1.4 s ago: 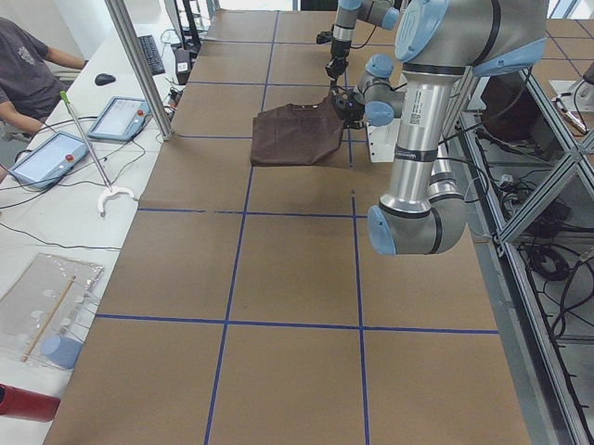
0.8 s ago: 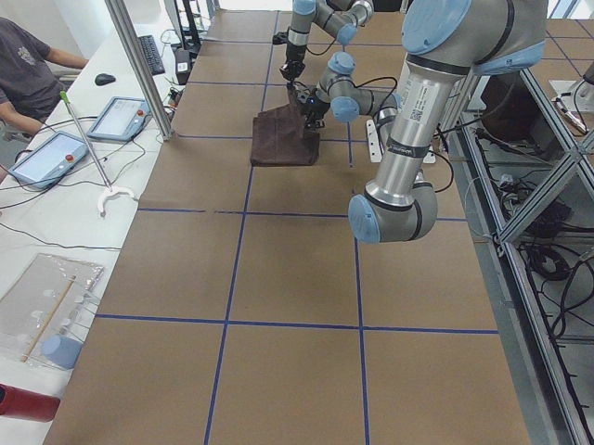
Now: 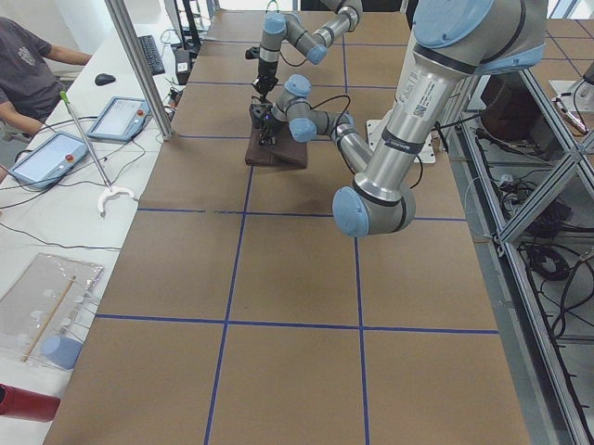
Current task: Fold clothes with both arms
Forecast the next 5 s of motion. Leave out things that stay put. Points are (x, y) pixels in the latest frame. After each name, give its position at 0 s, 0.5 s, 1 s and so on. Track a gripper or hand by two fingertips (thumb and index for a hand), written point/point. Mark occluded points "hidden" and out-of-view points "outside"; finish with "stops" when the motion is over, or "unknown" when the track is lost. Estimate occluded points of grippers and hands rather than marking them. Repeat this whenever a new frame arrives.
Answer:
human hand on the left: (46, 126)/(43, 133) (46, 126)/(43, 133) (46, 126)/(43, 133) (46, 126)/(43, 133) (46, 126)/(43, 133) outside outside outside (89, 46)/(95, 48) (84, 57)/(89, 58) (77, 71)/(82, 71)
human hand on the right: (89, 57)/(94, 57) (89, 57)/(94, 57) (89, 57)/(94, 57) (89, 57)/(94, 57) (88, 58)/(93, 57) (87, 60)/(93, 57) (86, 61)/(92, 56) (86, 54)/(92, 52) (87, 47)/(93, 48) (80, 40)/(86, 38) (70, 32)/(76, 27)
robot's left gripper: (262, 143)/(262, 143) (241, 154)/(241, 151) (220, 161)/(219, 140) (215, 186)/(220, 165) (191, 252)/(208, 230) (213, 296)/(226, 267) (235, 293)/(248, 263) (247, 301)/(261, 273) (236, 301)/(251, 272) (229, 307)/(245, 277) (225, 304)/(242, 274)
robot's right gripper: (264, 102)/(264, 102) (248, 107)/(248, 107) (225, 85)/(235, 82) (224, 54)/(234, 48) (241, 23)/(244, 15) (269, 17)/(271, 9) (276, 23)/(277, 15) stops

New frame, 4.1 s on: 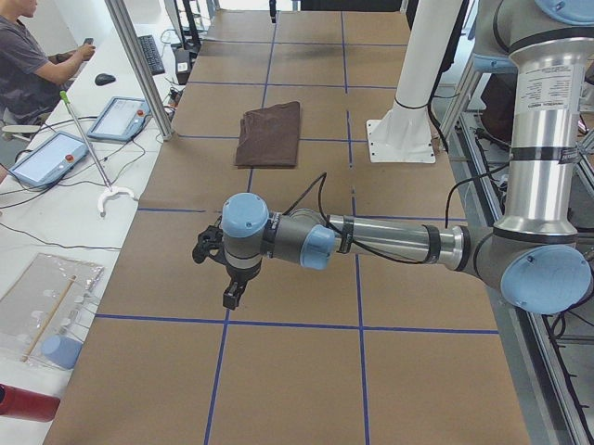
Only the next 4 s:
human hand on the left: (89, 46)/(95, 48) (82, 60)/(87, 61) (75, 74)/(80, 74) (72, 80)/(76, 80) (72, 80)/(77, 80) (72, 80)/(77, 80) (70, 78)/(74, 79) (66, 73)/(68, 78) (65, 89)/(70, 93)
human hand on the right: (87, 45)/(93, 46) (77, 38)/(83, 35) (68, 30)/(74, 25) (63, 26)/(70, 20) (64, 26)/(70, 20) (64, 27)/(70, 20) (63, 25)/(70, 19) (62, 22)/(69, 15) (59, 19)/(65, 12)
robot's left gripper: (234, 305)/(249, 275) (227, 307)/(243, 277) (224, 302)/(241, 273) (221, 298)/(239, 268) (221, 297)/(238, 268) (221, 297)/(238, 268) (221, 297)/(238, 268) (220, 295)/(237, 266) (218, 293)/(236, 264)

